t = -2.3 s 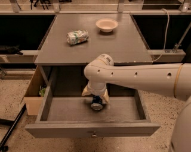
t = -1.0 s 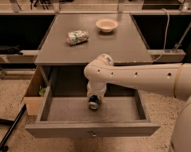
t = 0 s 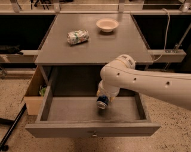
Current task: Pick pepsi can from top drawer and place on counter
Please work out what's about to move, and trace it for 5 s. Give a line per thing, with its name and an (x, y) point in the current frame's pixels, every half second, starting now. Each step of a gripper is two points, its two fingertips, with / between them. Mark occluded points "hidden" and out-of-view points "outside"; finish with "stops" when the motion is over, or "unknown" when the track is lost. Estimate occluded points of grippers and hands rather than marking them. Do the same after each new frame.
blue pepsi can: (104, 99) (109, 99) (112, 98) (115, 85) (117, 79) (118, 78) (118, 76) (119, 74) (122, 68) (125, 65) (126, 65)
robot gripper: (99, 96)/(110, 100) (104, 95)/(116, 99) (107, 94)/(119, 99) (110, 80)/(123, 86) (112, 75)/(124, 80) (113, 73)/(125, 78) (113, 72)/(126, 77) (114, 69)/(127, 75) (116, 63)/(130, 69) (119, 59)/(133, 65) (121, 59)/(134, 65)

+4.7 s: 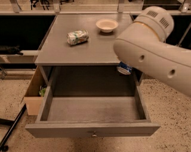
blue pepsi can: (126, 65) (126, 65) (127, 64) (122, 58) (121, 52) (119, 48) (118, 47) (117, 47) (114, 42) (111, 36) (110, 33)
robot gripper: (121, 59)/(134, 65) (121, 59)/(134, 65) (121, 59)/(134, 65) (117, 53)/(130, 58) (115, 47)/(128, 52) (113, 43)/(127, 48) (112, 43)/(126, 47) (111, 42)/(125, 46) (108, 38)/(121, 41) (104, 33)/(117, 34) (103, 30)/(116, 31)

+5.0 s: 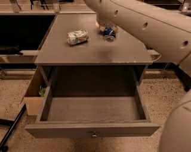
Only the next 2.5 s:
blue pepsi can: (110, 33) (108, 41) (107, 44) (108, 44) (108, 45) (109, 46)
robot gripper: (103, 30)/(116, 31) (102, 37)/(114, 39) (101, 41)/(114, 42) (99, 40)/(116, 42) (93, 39)/(123, 42) (89, 38)/(127, 42)

